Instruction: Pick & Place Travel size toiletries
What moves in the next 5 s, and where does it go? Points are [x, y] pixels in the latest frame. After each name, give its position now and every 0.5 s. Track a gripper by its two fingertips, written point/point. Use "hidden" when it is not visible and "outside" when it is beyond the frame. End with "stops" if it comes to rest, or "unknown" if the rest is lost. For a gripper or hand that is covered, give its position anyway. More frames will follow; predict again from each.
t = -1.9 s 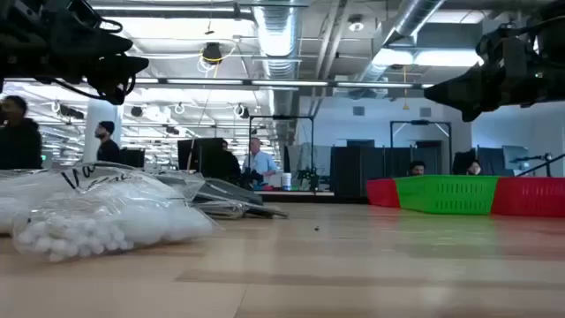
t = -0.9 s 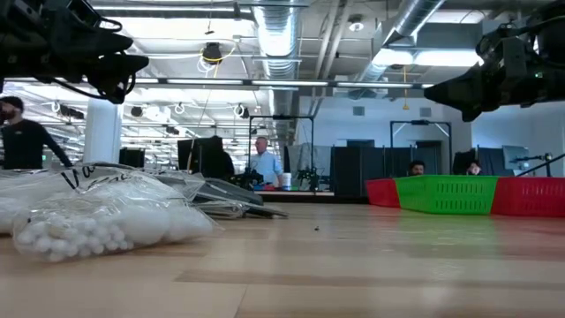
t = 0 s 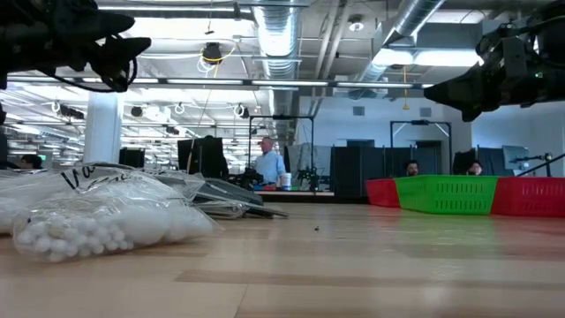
dark toiletry in clear wrapper: [106, 173] [106, 173] [106, 173] [106, 173] [106, 173] [106, 173] [120, 170] [119, 171] [115, 166] [121, 135] [154, 84]
robot's left gripper: [151, 44]/[136, 27] [144, 117]/[129, 99] [121, 128]/[97, 107] [95, 156]/[64, 138] [101, 167]/[67, 147] [106, 180]/[60, 164] [95, 211]/[47, 203] [86, 210]/[60, 206] [94, 201]/[69, 196] [128, 162]/[108, 155] [175, 91]/[166, 84]

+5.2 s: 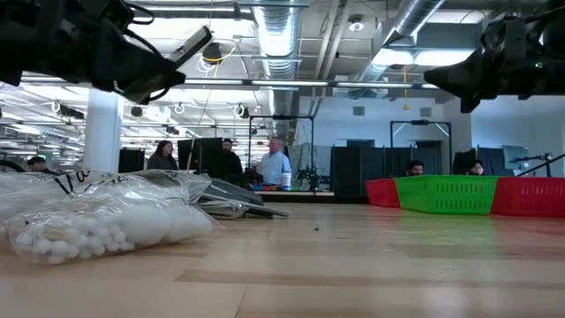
dark toiletry in clear wrapper: [169, 64] [200, 51] [231, 49] [240, 39] stops
robot's left gripper: [188, 77]/[181, 69] [218, 62]/[217, 55] [250, 56]/[251, 48] [252, 49]/[253, 41] stops
robot's right gripper: [422, 77]/[422, 77] [412, 61]/[412, 61] [363, 37]/[363, 39] [302, 38]/[305, 49] [273, 24]/[275, 40] [254, 10]/[254, 28] [254, 2]/[254, 20] [254, 3]/[254, 18] [254, 5]/[254, 15] [254, 5]/[254, 14] [255, 10]/[255, 18]

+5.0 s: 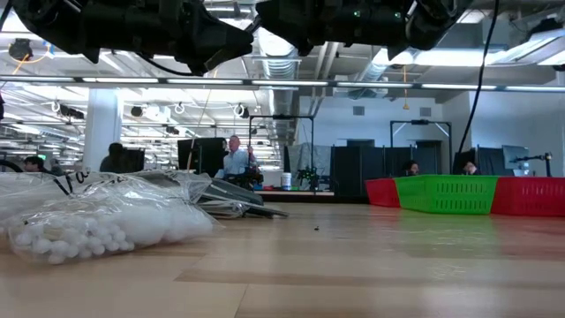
dark toiletry in clear wrapper: [239, 40] [242, 55] [260, 91] [312, 106] [358, 128] [394, 146] [406, 164] [401, 178] stops
robot's left gripper: [252, 50]/[253, 42] [232, 53]/[233, 44] [211, 70]/[208, 59] [210, 75]/[205, 64] [210, 75]/[205, 64] [210, 75]/[206, 64] [210, 75]/[205, 63] [210, 74]/[206, 62] [210, 74]/[206, 62] [209, 81]/[204, 70] [205, 85]/[197, 73]
robot's right gripper: [255, 10]/[255, 18] [259, 29]/[258, 36] [273, 64]/[274, 70] [316, 81]/[317, 86] [357, 104]/[359, 108] [383, 122]/[388, 125] [396, 137]/[406, 139] [394, 138]/[402, 139] [384, 134]/[390, 136] [351, 107]/[354, 112] [322, 80]/[321, 89]

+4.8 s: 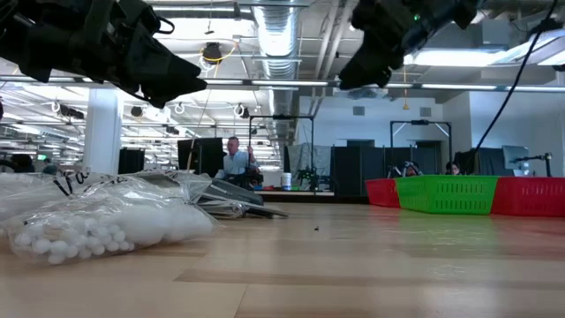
robot's left gripper: [206, 85]/[200, 73] [200, 87]/[191, 72] [189, 101]/[178, 87] stops
robot's right gripper: [338, 80]/[338, 88] [286, 110]/[286, 117] [240, 147]/[242, 151] [216, 164]/[219, 167] [211, 161]/[213, 165] [206, 179]/[209, 180] [201, 170]/[205, 172] [199, 176]/[203, 178] [194, 167]/[198, 169] [194, 167]/[199, 169] [192, 163]/[197, 166]

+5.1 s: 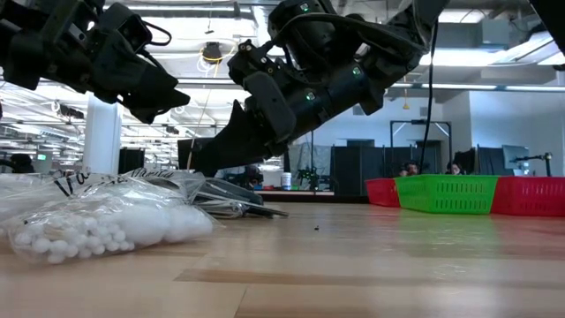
clear Vanity Pack bag: [162, 192] [161, 193] [157, 195] [160, 182] [168, 159] [179, 147] [191, 113] [195, 104] [196, 105] [212, 96] [233, 100]
robot's left gripper: [189, 101]/[178, 87] [189, 101]/[178, 87] [189, 101]/[178, 87] [189, 101]/[178, 87] [189, 101]/[178, 87] [189, 100]/[178, 86] [190, 100]/[179, 86] [188, 97]/[185, 93] [188, 97]/[188, 97] [207, 86]/[207, 86] [230, 101]/[230, 101]
robot's right gripper: [193, 164]/[197, 166] [192, 164]/[197, 167] [177, 199]/[182, 200] [180, 198]/[181, 199] [186, 141]/[186, 141] [202, 114]/[202, 114] [209, 83]/[209, 83] [211, 78]/[211, 78] [222, 75]/[223, 77] [258, 75]/[259, 84] [266, 74]/[266, 86]

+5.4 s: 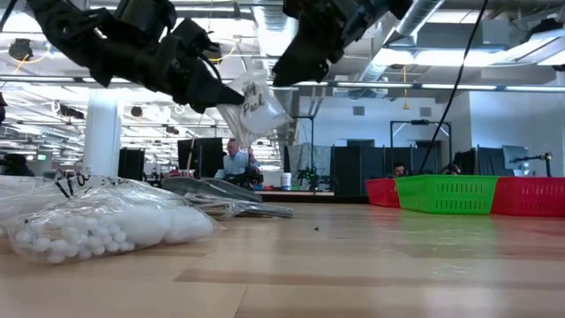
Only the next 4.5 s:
clear Vanity Pack bag: [251, 107] [270, 92] [289, 77] [297, 72] [312, 63] [342, 57] [388, 75] [423, 113] [438, 126] [446, 139]
robot's left gripper: [243, 102]/[243, 102] [258, 79]/[258, 79] [281, 69]/[281, 68] [286, 64]/[286, 64] [285, 76]/[285, 74] [280, 55]/[279, 51] [279, 48]/[278, 44] stops
robot's right gripper: [278, 74]/[278, 84] [303, 67]/[302, 77] [312, 72]/[311, 81] [314, 76]/[313, 80] [320, 74]/[320, 74] [356, 54]/[356, 54] [409, 80]/[409, 80] [439, 117]/[439, 117] [451, 127]/[451, 127] [450, 146]/[450, 146]

